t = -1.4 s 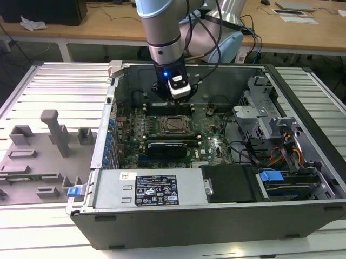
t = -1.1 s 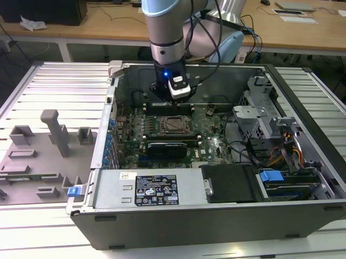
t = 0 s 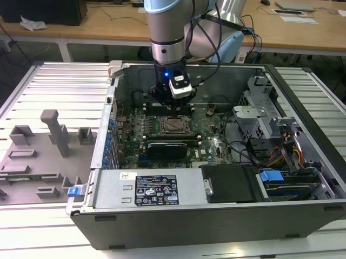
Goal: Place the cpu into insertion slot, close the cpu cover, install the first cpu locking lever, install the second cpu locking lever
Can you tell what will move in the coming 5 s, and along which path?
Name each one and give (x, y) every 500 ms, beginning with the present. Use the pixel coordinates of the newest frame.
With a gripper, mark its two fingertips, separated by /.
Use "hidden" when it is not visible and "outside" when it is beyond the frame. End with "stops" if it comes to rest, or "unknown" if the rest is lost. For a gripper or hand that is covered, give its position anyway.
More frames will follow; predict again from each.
gripper: (175, 116)/(175, 116) (175, 120)/(175, 120) (175, 123)/(175, 123) (175, 123)/(175, 123) (175, 123)/(175, 123) (175, 123)/(175, 123) (173, 123)/(173, 123) (174, 123)/(173, 123) (174, 123)/(174, 123) (174, 121)/(174, 121) (174, 117)/(174, 117)

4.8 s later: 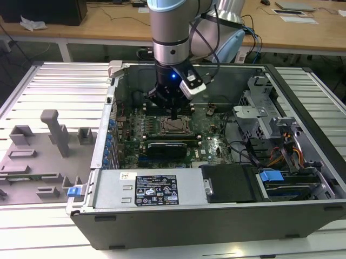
gripper: (174, 118)/(174, 118) (174, 116)/(174, 116) (175, 116)/(175, 116) (175, 117)/(175, 117) (175, 117)/(175, 117) (175, 117)/(175, 117) (176, 119)/(175, 120) (176, 122)/(176, 122) (176, 126)/(176, 126) stops

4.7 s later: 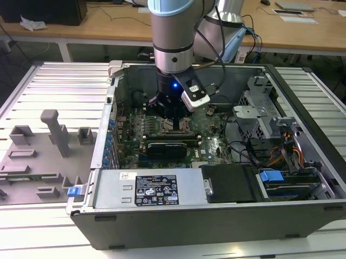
gripper: (176, 128)/(176, 128) (176, 128)/(176, 128) (176, 129)/(175, 129) (175, 130)/(175, 131) (175, 131)/(174, 131) (174, 132)/(174, 132) (172, 133)/(172, 133) (169, 134)/(169, 134) (168, 134)/(168, 134) (166, 133)/(166, 133) (164, 133)/(164, 133)

